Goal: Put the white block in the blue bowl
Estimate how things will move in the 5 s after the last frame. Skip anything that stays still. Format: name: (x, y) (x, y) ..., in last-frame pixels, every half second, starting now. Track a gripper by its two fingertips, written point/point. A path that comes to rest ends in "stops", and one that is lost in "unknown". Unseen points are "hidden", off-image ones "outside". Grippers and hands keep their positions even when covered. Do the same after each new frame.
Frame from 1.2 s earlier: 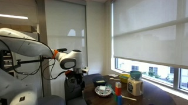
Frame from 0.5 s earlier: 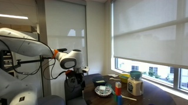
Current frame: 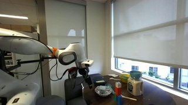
white block: (118, 85) (118, 85) (118, 85) (118, 85) (118, 85) (118, 85) (118, 85) (118, 85) (118, 85) (119, 83) (119, 80)
gripper: (91, 88)/(87, 83) (98, 89)/(94, 85) (101, 89)/(97, 85) (104, 87)/(99, 82) (114, 82)/(106, 77) (118, 81)/(109, 76) (120, 83)/(112, 78) (123, 84)/(115, 79) (121, 85)/(115, 80) (121, 87)/(117, 83) (120, 79)/(117, 77)

